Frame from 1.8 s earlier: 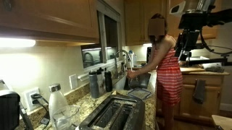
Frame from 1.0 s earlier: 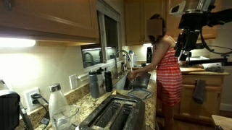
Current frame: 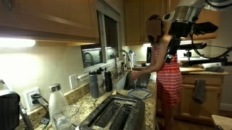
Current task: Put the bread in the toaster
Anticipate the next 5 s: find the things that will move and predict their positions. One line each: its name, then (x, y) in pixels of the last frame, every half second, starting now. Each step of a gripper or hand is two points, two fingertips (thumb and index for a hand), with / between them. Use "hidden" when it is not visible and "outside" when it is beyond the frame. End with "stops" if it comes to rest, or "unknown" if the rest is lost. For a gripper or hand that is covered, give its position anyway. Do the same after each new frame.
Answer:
hand on the left: (133, 73)/(132, 77) (131, 72)/(129, 75) (130, 73)/(128, 75) (129, 73)/(128, 76) (128, 74)/(127, 77) (128, 74)/(127, 78) (129, 74)/(127, 78) (129, 73)/(128, 78) (129, 73)/(129, 77) (131, 74)/(130, 78) (133, 75)/(132, 79)
gripper: (166, 59)/(167, 63) (158, 63)/(155, 67) (153, 65)/(150, 69) (151, 65)/(149, 69) (144, 65)/(141, 70) (141, 66)/(135, 71) (138, 69)/(131, 74) (134, 72)/(126, 76) (125, 77)/(116, 80) (118, 81)/(107, 83) (121, 84)/(111, 86)

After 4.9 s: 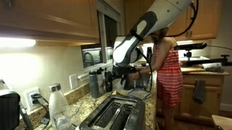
large bread slice: (117, 96) (117, 96) (117, 96) (117, 96) (117, 96) (117, 96) (117, 96) (117, 96) (117, 96) (114, 94) (113, 88)
hand on the left: (133, 75)/(132, 79) (131, 75)/(130, 79) (131, 73)/(129, 76) (132, 72)/(129, 74) (132, 72)/(130, 74) (133, 72)/(130, 74) (132, 73)/(130, 75) (133, 71)/(130, 74) (134, 70)/(131, 73) (134, 69)/(132, 73) (134, 71)/(133, 74)
hand on the right: (134, 74)/(133, 77) (133, 74)/(131, 77) (133, 73)/(131, 75) (133, 71)/(131, 74) (134, 71)/(131, 74) (134, 71)/(132, 74) (133, 72)/(131, 74) outside outside (133, 66)/(130, 69) (134, 68)/(132, 70)
gripper: (121, 84)/(110, 86) (122, 86)/(112, 88) (123, 89)/(113, 92) (122, 92)/(116, 94) (121, 92)/(116, 94) (124, 91)/(113, 94) (123, 91)/(113, 93) (121, 93)/(114, 95) (119, 94)/(116, 95) (116, 89)/(114, 89) (113, 81)/(112, 82)

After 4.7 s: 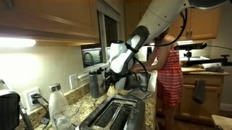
large bread slice: (113, 92) (113, 84) (113, 77) (114, 70) (116, 67) (115, 69) (113, 73) (112, 77) (109, 82) (106, 89) (103, 96)
hand on the left: (134, 69)/(132, 73) (135, 72)/(134, 76) (136, 74)/(136, 78) (138, 76)/(138, 81) (138, 76)/(137, 80) (139, 69)/(137, 72) (141, 75)/(136, 82) (161, 67)/(157, 68) (189, 63)/(186, 65) (196, 60)/(193, 61) (202, 57)/(199, 58)
hand on the right: (133, 66)/(130, 69) (135, 69)/(133, 72) (137, 72)/(135, 75) (139, 74)/(137, 78) (140, 72)/(138, 76) (141, 67)/(138, 70) (141, 70)/(138, 74) outside outside outside outside
gripper: (114, 85)/(112, 86) (113, 76)/(111, 77) (112, 68)/(111, 68) (113, 62)/(112, 63) (114, 60)/(113, 60) (114, 60)/(112, 60) (109, 65)/(108, 65) (107, 69)/(106, 69) (104, 73)/(104, 73) (101, 80)/(101, 81) (97, 86)/(97, 87)

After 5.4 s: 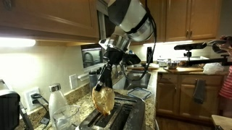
large bread slice: (103, 100) (105, 103) (105, 108) (108, 110) (110, 111) (112, 113) stops
hand on the left: outside outside outside outside outside outside outside (220, 48)/(214, 49) (220, 50)/(215, 51) outside (223, 54)/(218, 56)
gripper: (98, 90)/(98, 91) (99, 92)/(99, 93) (100, 92)/(100, 93) (100, 84)/(100, 87) (103, 76)/(103, 79) (110, 73)/(110, 76) (119, 73)/(119, 76) (120, 79)/(120, 84) (115, 86)/(114, 91) (114, 86)/(113, 91) (116, 89)/(115, 95)

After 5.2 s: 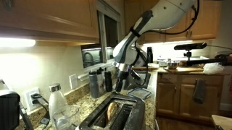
small bread slice: hidden hidden hidden hidden hidden hidden (112, 93) (111, 88) (110, 83) (109, 80) (110, 80)
hand on the left: (223, 54)/(218, 56) (221, 52)/(216, 54) (215, 66)/(211, 66) (219, 58)/(214, 58) (214, 58)/(208, 57) (218, 54)/(212, 54) (223, 48)/(218, 49) outside outside outside outside
gripper: (116, 90)/(116, 96) (115, 93)/(114, 99) (111, 96)/(111, 103) (109, 100)/(109, 103) (108, 97)/(108, 98) (109, 93)/(108, 94) (107, 87)/(106, 88) (105, 82)/(105, 83) (105, 78)/(104, 79) (102, 74)/(101, 75) (102, 74)/(102, 75)

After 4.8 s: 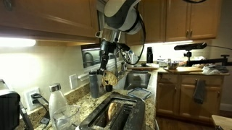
small bread slice: (109, 79) (110, 81) (110, 83) (116, 85) (122, 88) (127, 92) (127, 100) (125, 103) (125, 107) (124, 120) (126, 120)
gripper: (101, 74)/(101, 74) (103, 75)/(103, 76) (100, 78)/(101, 79) (108, 82)/(110, 82) (115, 79)/(117, 79) (118, 86)/(121, 86) (118, 94)/(122, 94) (117, 98)/(121, 98) (118, 103)/(122, 103) (114, 104)/(125, 104) (109, 98)/(128, 98)

